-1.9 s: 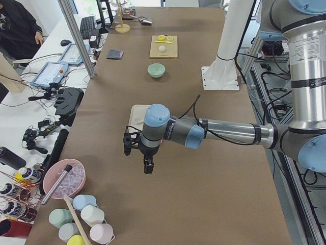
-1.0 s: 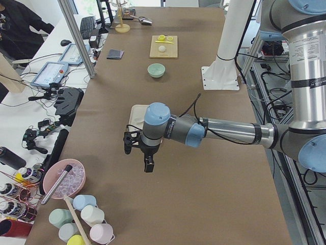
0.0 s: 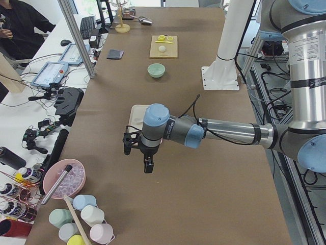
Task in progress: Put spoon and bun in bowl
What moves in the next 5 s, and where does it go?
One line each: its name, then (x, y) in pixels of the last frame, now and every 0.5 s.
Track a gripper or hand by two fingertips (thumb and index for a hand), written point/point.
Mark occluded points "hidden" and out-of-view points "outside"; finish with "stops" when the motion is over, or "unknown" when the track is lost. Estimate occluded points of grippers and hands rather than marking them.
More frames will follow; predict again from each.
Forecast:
robot's left gripper: (146, 171)/(144, 154) (146, 173)/(144, 155) (144, 171)/(143, 153) (143, 170)/(142, 152) (142, 166)/(142, 148) (137, 149)/(139, 133) (129, 133)/(131, 118) (127, 124)/(129, 111) (133, 119)/(133, 108) (141, 117)/(140, 107) (144, 124)/(144, 114)
robot's right gripper: (165, 1)/outside (165, 1)/outside (165, 1)/outside (165, 0)/outside (165, 0)/outside (165, 1)/outside (162, 1)/outside (159, 4)/(159, 1) (158, 5)/(158, 2) (158, 7)/(158, 4) (155, 9)/(155, 6)

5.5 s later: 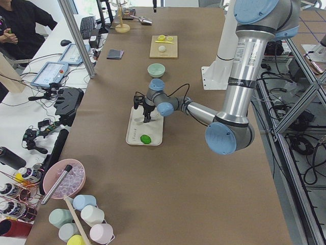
white spoon: (145, 120) (145, 120) (145, 120) (145, 118) (143, 101) (142, 84) (142, 74) (144, 72) (148, 70) (153, 69) (158, 67)
person's hand (left in image): (10, 30)/(15, 35) (7, 20)/(11, 26) (4, 11)/(8, 16) (2, 3)/(5, 8) outside outside outside (30, 42)/(33, 47) outside outside outside
robot's left gripper: (145, 122)/(144, 115) (145, 122)/(145, 116) (146, 123)/(145, 116) (146, 121)/(146, 118) (146, 109)/(146, 107) (143, 84)/(143, 82) (146, 74)/(146, 72) (148, 72)/(148, 70) (148, 72)/(148, 70) (148, 71)/(148, 68) (158, 69)/(158, 67)
robot's right gripper: (154, 10)/(154, 8) (154, 11)/(154, 8) (155, 11)/(155, 9) (155, 12)/(155, 9) (154, 12)/(154, 10) (150, 23)/(151, 20) (153, 40)/(154, 36) (157, 47)/(157, 42) (158, 49)/(159, 45) (156, 46)/(156, 45) (150, 43)/(151, 42)

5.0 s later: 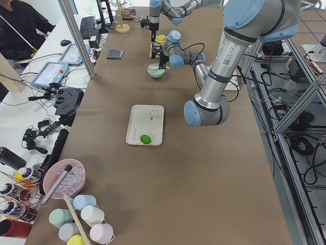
robot's left gripper: (159, 69)/(159, 67) (162, 68)/(162, 66) (160, 67)/(160, 65) (159, 67)/(160, 66) (158, 69)/(159, 65) (154, 70)/(156, 62) (143, 78)/(147, 69) (138, 84)/(143, 75) (135, 88)/(140, 79) (125, 110)/(133, 99) (129, 139)/(140, 127)
robot's right gripper: (150, 43)/(150, 42) (149, 44)/(149, 43) (149, 45)/(150, 44) (149, 46)/(150, 46) (149, 46)/(149, 46) (149, 48)/(149, 48) (150, 56)/(150, 56) (149, 62)/(149, 61) (146, 58)/(147, 55) (146, 33)/(146, 30) (150, 17)/(148, 13)

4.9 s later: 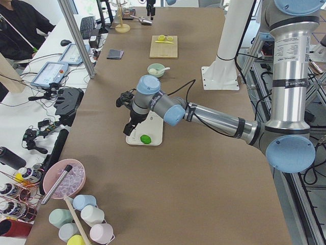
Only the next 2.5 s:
robot's left gripper: (128, 133)/(139, 122) (131, 160)/(140, 146) (129, 163)/(133, 145) (137, 170)/(140, 152) (138, 171)/(141, 153) (142, 178)/(144, 159)
robot's right gripper: (150, 18)/(147, 14) (151, 10)/(149, 5) (157, 2)/outside (161, 3)/outside stops

